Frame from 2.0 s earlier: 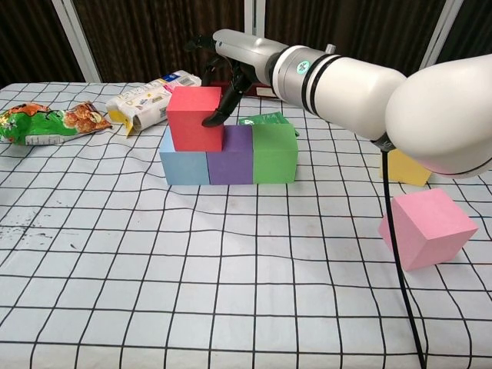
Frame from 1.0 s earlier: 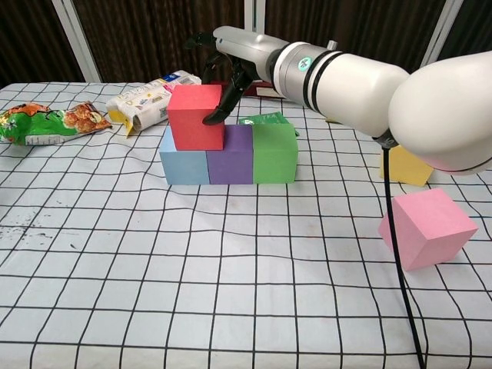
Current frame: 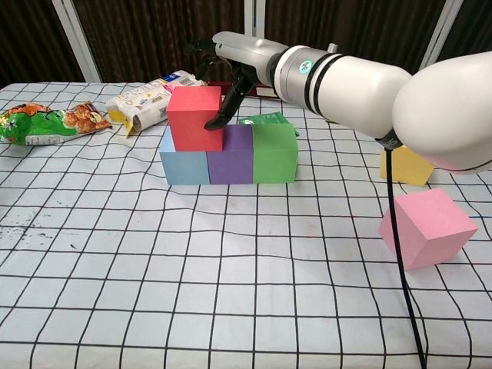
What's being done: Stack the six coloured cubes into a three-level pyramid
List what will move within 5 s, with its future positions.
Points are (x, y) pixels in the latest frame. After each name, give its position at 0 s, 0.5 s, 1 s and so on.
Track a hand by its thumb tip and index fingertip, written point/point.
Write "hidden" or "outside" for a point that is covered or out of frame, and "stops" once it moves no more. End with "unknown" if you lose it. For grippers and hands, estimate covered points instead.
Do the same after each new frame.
pink cube: (427, 228) (427, 228) (426, 228) (426, 228) (426, 228) (427, 228) (425, 167) (349, 90) (282, 98) (266, 109) (254, 110)
five-fingered robot hand: (207, 127)/(198, 78) (246, 120)/(230, 54) (378, 150)/(342, 81) (420, 198)/(372, 127) (462, 231)/(398, 156) (470, 251)/(408, 184) (454, 188)/(421, 130) (368, 101)/(352, 51) (297, 103)/(280, 62) (278, 111)/(263, 74) (264, 111)/(252, 77)

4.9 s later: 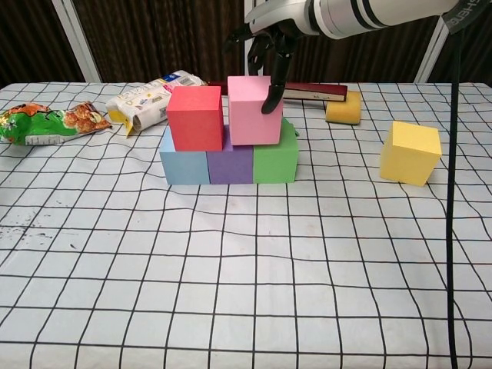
pink cube: (255, 110) (251, 112) (248, 114) (247, 114) (247, 114) stops
five-fingered robot hand: (265, 111)/(253, 77) (261, 113)/(250, 79) (257, 116)/(246, 81) (256, 116)/(246, 81) (255, 117)/(246, 81) (256, 119)/(247, 83) (254, 119)/(245, 83) (253, 119)/(244, 83) (253, 120)/(244, 84) (256, 116)/(243, 71) (323, 103)/(305, 61)

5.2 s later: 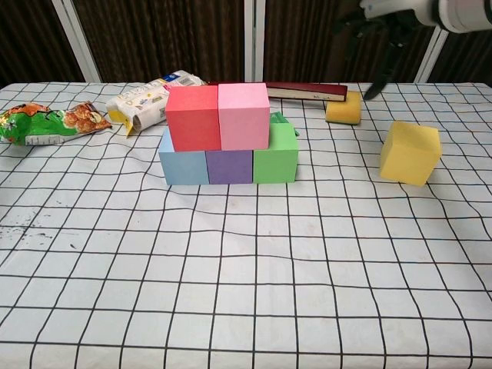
yellow cube: (411, 153) (409, 153) (407, 152) (406, 152) (408, 148) (368, 54) (245, 24) (211, 49) (207, 58) (208, 63) (207, 66)
five-fingered robot hand: (367, 98)/(347, 60) (426, 138)/(408, 94) (430, 152)/(413, 106) (424, 159)/(407, 115) (421, 157)/(422, 122) (385, 60)/(387, 20) (270, 18)/(258, 0) (231, 48)/(214, 11) (226, 56)/(209, 21) (226, 61)/(211, 26) (224, 65)/(210, 30)

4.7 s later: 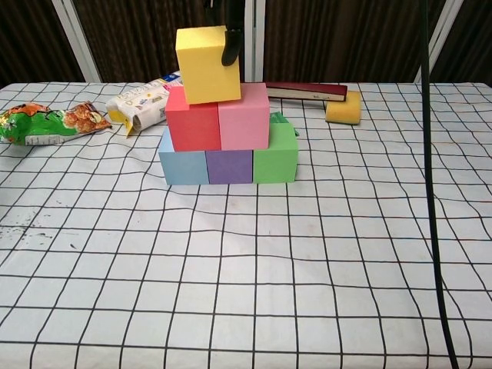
five-fingered robot hand: (226, 63)/(212, 28) (222, 67)/(208, 32) (225, 68)/(212, 32) (224, 70)/(213, 35) stops

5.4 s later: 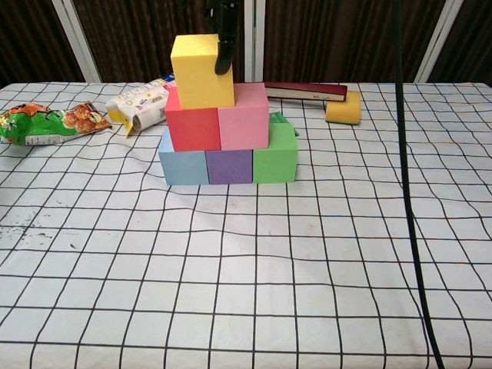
five-fingered robot hand: (220, 73)/(210, 35) (220, 75)/(210, 32) (219, 76)/(208, 26) (225, 69)/(208, 26) (350, 40)/(333, 4) (376, 91)/(358, 38) (326, 127)/(319, 73) (300, 138)/(300, 83) (294, 137)/(294, 82) (318, 126)/(312, 66) (354, 109)/(336, 42)

